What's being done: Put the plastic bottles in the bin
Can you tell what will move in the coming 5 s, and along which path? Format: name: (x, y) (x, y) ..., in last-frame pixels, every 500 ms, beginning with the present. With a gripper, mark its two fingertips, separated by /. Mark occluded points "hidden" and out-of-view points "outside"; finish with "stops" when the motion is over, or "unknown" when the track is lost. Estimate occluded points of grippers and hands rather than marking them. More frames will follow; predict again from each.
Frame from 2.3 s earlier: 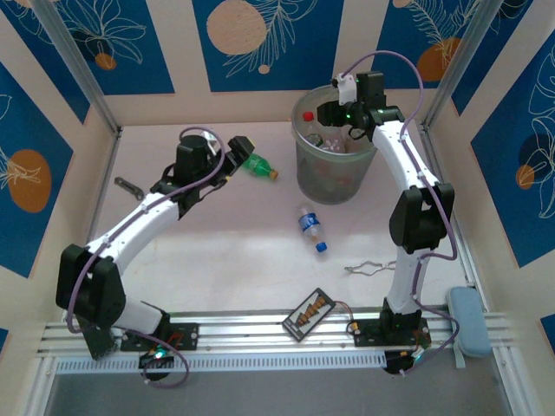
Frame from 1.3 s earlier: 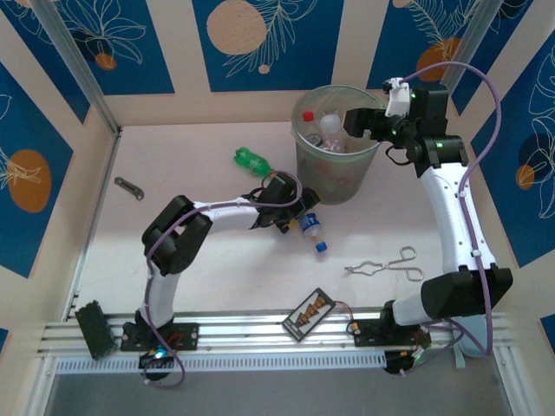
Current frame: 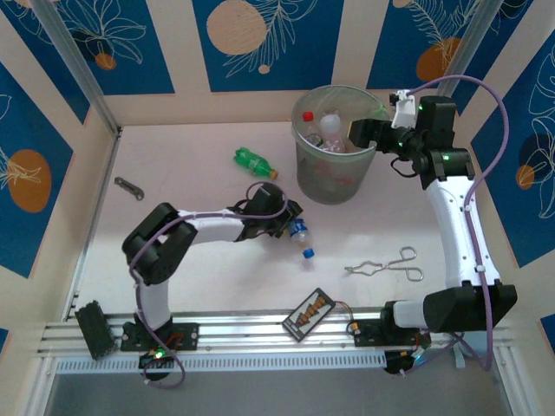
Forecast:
clear Pepsi bottle with blue cap: (300, 234) (293, 206) (286, 179) (280, 156) (278, 154) (289, 142) (334, 95) (349, 96) (347, 106) (346, 118) (347, 120)
robot's left gripper: (289, 224)/(299, 212) (258, 185)/(268, 174) (262, 152)/(270, 141) (268, 145)/(273, 133) (267, 146)/(271, 132) (261, 148)/(270, 125) (225, 156)/(241, 134) (235, 167)/(254, 147) (241, 181)/(258, 161) (242, 182)/(258, 162) (247, 174)/(257, 160)
robot's right gripper: (354, 128)/(381, 130) (317, 145)/(338, 142) (280, 168)/(298, 163) (275, 163)/(289, 159) (270, 161)/(283, 158) (275, 154)/(286, 152) (333, 96)/(349, 91) (349, 109)/(361, 98) (343, 114)/(352, 98) (337, 125)/(352, 98) (339, 96)/(349, 88)

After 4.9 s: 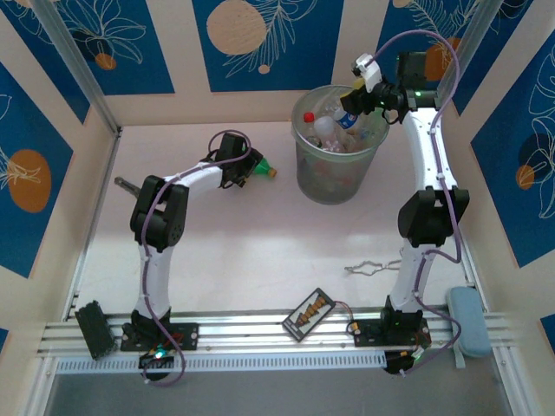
green plastic bottle: (254, 164) (253, 165) (248, 169) (243, 175) (243, 170) (245, 162) (246, 154) (257, 146) (270, 139) (283, 131) (318, 124)
robot's left gripper: (246, 176)/(257, 160) (248, 172)/(255, 161) (243, 174)/(249, 166) (229, 180)/(246, 158) (224, 183)/(236, 167) (225, 176)/(233, 163) (235, 148)/(240, 137) (252, 143)/(255, 132) (259, 142)/(261, 129) (249, 141)/(255, 122) (262, 116)/(284, 104)
robot's right gripper: (340, 99)/(352, 88) (323, 105)/(329, 101) (325, 90)/(342, 82) (324, 115)/(343, 108) (329, 140)/(349, 133) (307, 157)/(326, 150) (269, 165)/(285, 159) (256, 155)/(271, 152) (255, 151)/(266, 150) (275, 135)/(288, 135) (351, 102)/(369, 105)

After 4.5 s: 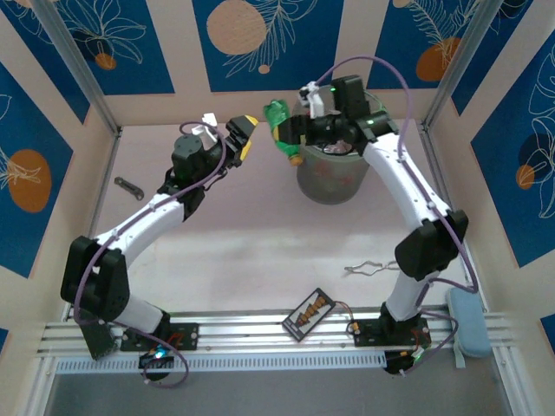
clear Pepsi bottle with blue cap: (349, 120) (349, 120) (349, 120) (347, 118) (345, 116) (344, 115) (342, 115) (334, 114) (276, 125) stops
green plastic bottle: (283, 131) (318, 124) (353, 117) (354, 126) (347, 138) (345, 141) (343, 141) (335, 140) (276, 152) stops
translucent bin: (336, 145) (336, 145) (336, 145) (336, 145) (336, 145) (336, 145) (334, 144) (325, 143) (267, 153) stops
clear bottle with red cap: hidden hidden (314, 135) (313, 136) (312, 136) (311, 136) (309, 136) (300, 136) (242, 149) stops
whitish clear plastic bottle: (329, 135) (329, 135) (329, 135) (328, 135) (326, 134) (326, 134) (324, 134) (315, 133) (257, 146) stops
robot's left gripper: (249, 141)/(255, 122) (262, 117)/(285, 105) (275, 132)/(302, 126) (274, 132)/(301, 126) (274, 132)/(300, 126) (270, 125)/(298, 118) (214, 134)/(243, 123) (201, 144)/(230, 133) (177, 164)/(208, 152) (161, 186)/(193, 178) (157, 199)/(188, 196)
robot's right gripper: (276, 135)/(289, 134) (351, 102)/(370, 105) (351, 114)/(371, 119) (359, 98)/(378, 101) (344, 125)/(358, 127) (384, 102)/(402, 108) (379, 117)/(392, 122) (363, 124)/(372, 128) (306, 134)/(317, 137) (341, 139)/(370, 143) (351, 195)/(379, 198)

